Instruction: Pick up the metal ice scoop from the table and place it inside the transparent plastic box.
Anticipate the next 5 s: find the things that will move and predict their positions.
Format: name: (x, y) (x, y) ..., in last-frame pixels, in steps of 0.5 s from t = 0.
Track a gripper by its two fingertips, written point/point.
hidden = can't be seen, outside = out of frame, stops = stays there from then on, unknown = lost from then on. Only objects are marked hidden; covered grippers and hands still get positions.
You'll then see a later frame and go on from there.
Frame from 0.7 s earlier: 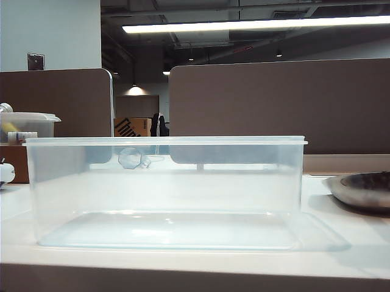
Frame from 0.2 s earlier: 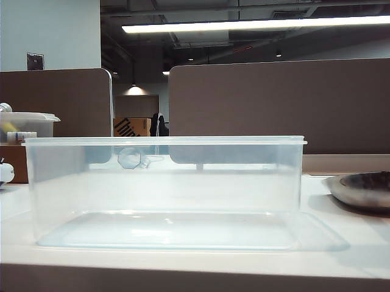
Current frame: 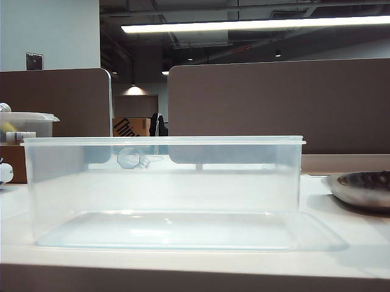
metal ice scoop: (369, 191) (369, 191) (369, 191) (369, 191) (369, 191) (369, 191) (367, 191) (357, 151) (313, 75) (218, 85) (166, 119)
robot's left gripper: outside (42, 89)/(42, 89) (42, 97)/(42, 97) (41, 105)/(41, 105) (41, 105)/(41, 105) (41, 105)/(41, 105) (41, 105)/(41, 105) (41, 105)/(41, 105) (17, 107)/(17, 107) (5, 104)/(5, 104) (5, 105)/(5, 105)
robot's right gripper: outside outside outside outside outside outside (389, 191)/outside outside (334, 88)/(339, 90) (256, 105)/(258, 105) (234, 149)/(234, 146)

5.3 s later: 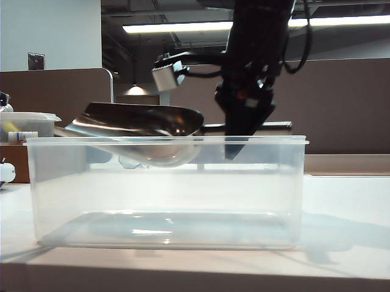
metal ice scoop: (160, 133) (157, 156) (160, 193) stops
robot's left gripper: (5, 104)/(5, 104) (5, 105)/(5, 104) (5, 105)/(5, 105) (4, 105)/(4, 104) outside outside stops
robot's right gripper: (229, 156)/(229, 152) (230, 175)/(230, 171) (228, 175)/(228, 168) (213, 102)/(216, 99) outside outside outside outside outside outside outside

